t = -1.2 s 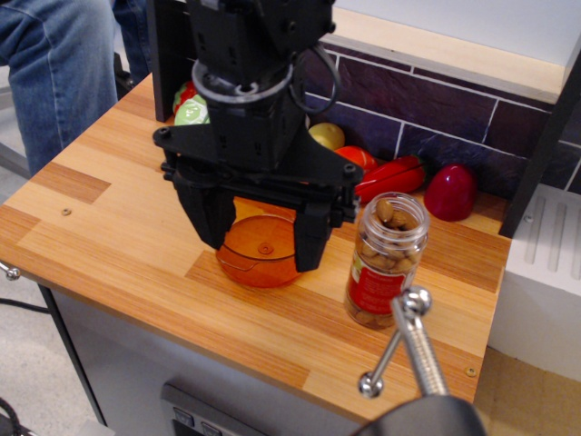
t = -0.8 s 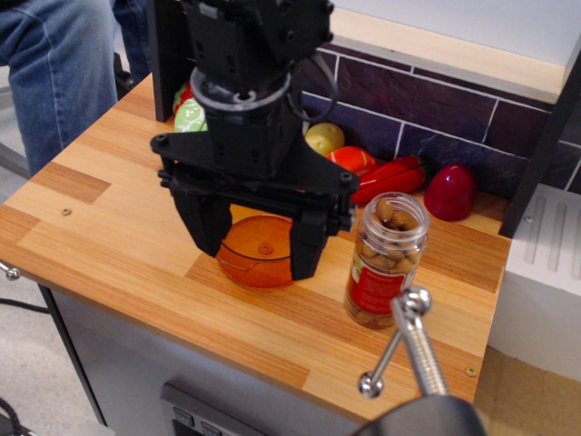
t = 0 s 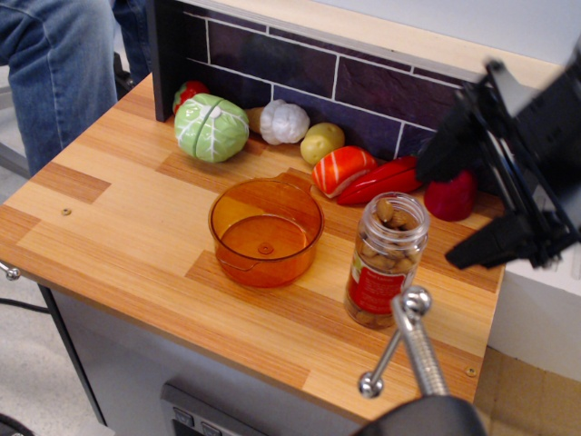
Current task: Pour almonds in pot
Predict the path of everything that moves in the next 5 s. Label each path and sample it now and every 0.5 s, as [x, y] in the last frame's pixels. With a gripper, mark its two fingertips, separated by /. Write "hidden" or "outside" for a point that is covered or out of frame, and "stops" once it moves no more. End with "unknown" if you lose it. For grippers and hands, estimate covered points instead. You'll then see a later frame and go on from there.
almond jar with red label: [385, 262] [385, 262] [379, 263] [363, 265] [350, 268] [352, 263] [350, 240] [355, 207] [364, 188] [358, 185] [350, 175]
black robot gripper: [421, 174]/[450, 259] [439, 211]/[458, 283] [432, 233]/[441, 296] [385, 232]/[389, 294] [353, 227]/[354, 290] [350, 212]/[358, 272] [349, 187]/[357, 238] [354, 156]/[356, 199] [359, 140]/[364, 179] [355, 144]/[363, 182] [347, 140]/[359, 176]

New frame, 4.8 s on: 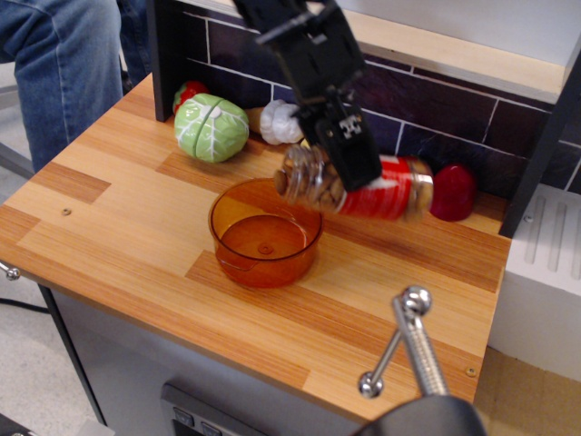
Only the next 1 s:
almond jar with red label: [355, 183] [339, 159] [328, 134]
black robot gripper: [352, 146]/[362, 183] [340, 129]/[352, 163] [331, 114]/[345, 145]

